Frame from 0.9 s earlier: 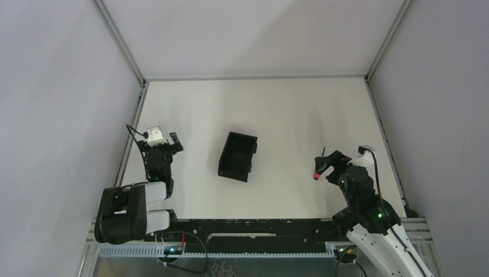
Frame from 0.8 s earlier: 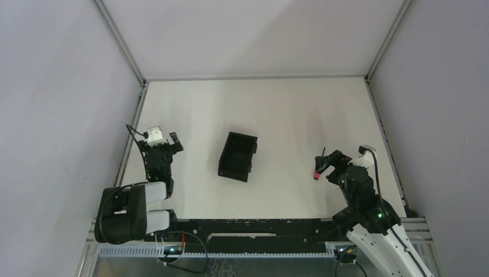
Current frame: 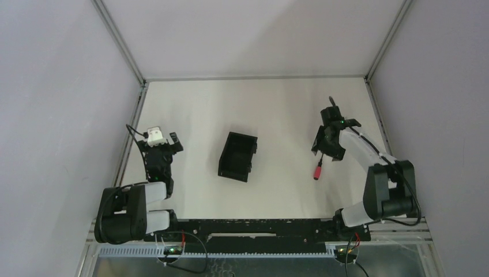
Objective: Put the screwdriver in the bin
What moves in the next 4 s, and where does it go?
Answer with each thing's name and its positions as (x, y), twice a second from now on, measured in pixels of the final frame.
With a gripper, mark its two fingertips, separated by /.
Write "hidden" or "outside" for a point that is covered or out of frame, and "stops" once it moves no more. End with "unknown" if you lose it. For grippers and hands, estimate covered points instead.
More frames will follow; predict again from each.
red-handled screwdriver: (319, 165) (320, 164) (324, 149) (302, 144) (261, 153) (239, 158) stops
right gripper: (313, 154)/(334, 161) (316, 165)/(322, 167) (320, 150)/(327, 151) (299, 145)/(305, 146) (258, 154)/(265, 153) (236, 160)/(243, 158) (232, 156)/(250, 153) (249, 153)/(270, 152) (270, 158)/(286, 158)

